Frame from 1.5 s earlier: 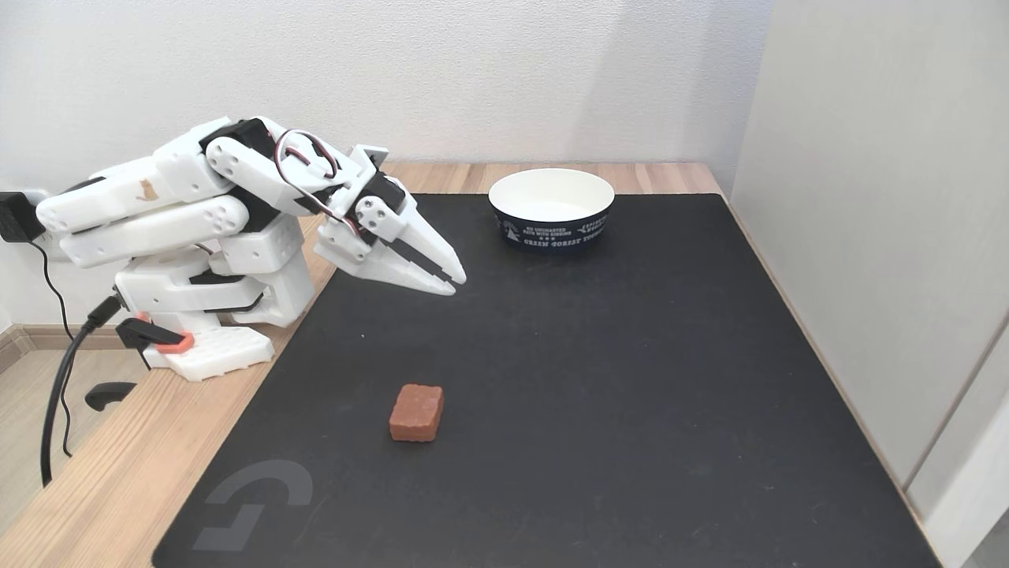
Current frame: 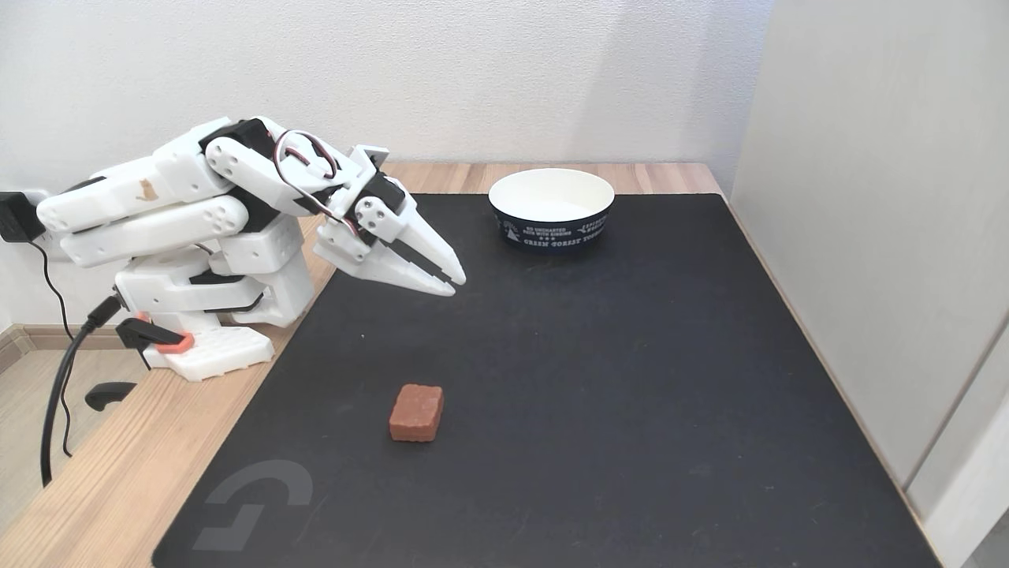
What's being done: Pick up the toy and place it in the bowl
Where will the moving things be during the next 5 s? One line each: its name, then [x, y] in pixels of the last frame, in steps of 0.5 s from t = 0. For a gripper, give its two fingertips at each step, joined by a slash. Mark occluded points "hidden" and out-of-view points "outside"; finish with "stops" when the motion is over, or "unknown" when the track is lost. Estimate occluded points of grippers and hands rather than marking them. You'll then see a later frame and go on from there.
brown toy block: [416, 412] [416, 412] [416, 412] [416, 412] [416, 412] [416, 412] [416, 412] [416, 412] [470, 348] [524, 284] [552, 221]
gripper: [456, 292]/[456, 292] [458, 294]/[465, 285] [454, 292]/[497, 243] [416, 244]/[486, 220] [363, 329]/[444, 347] [332, 389]/[414, 408] [359, 403]/[443, 418] [377, 422]/[459, 435] [380, 427]/[397, 429] [412, 402]/[421, 404] [578, 152]/[583, 148]

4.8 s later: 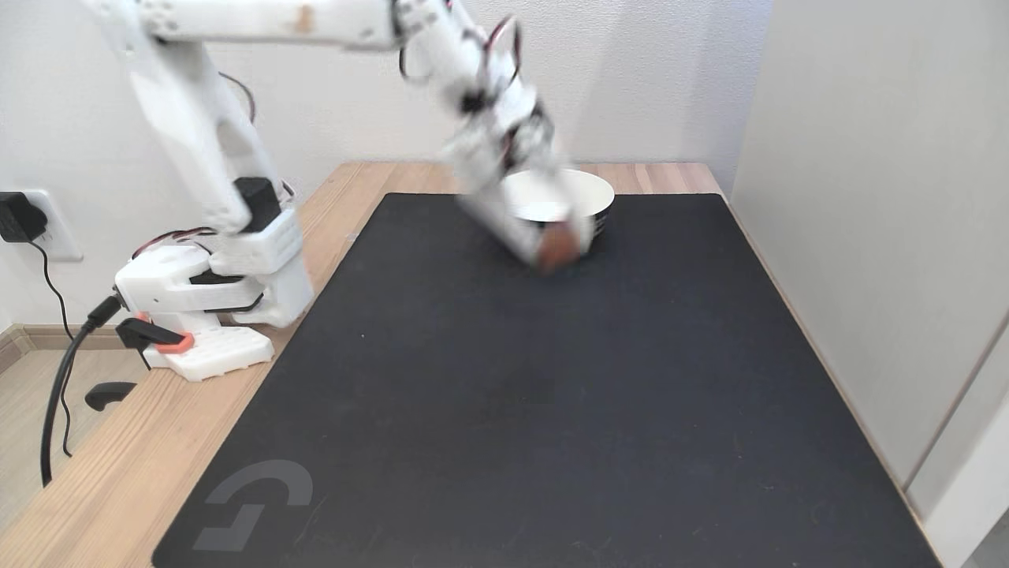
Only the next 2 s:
brown toy block: [557, 246] [545, 184] [535, 175] [561, 201] [580, 211]
gripper: [549, 247]/[557, 244] [560, 123]/[565, 118] [529, 195]/[534, 192] [537, 190]/[562, 174] [543, 141]/[543, 141]

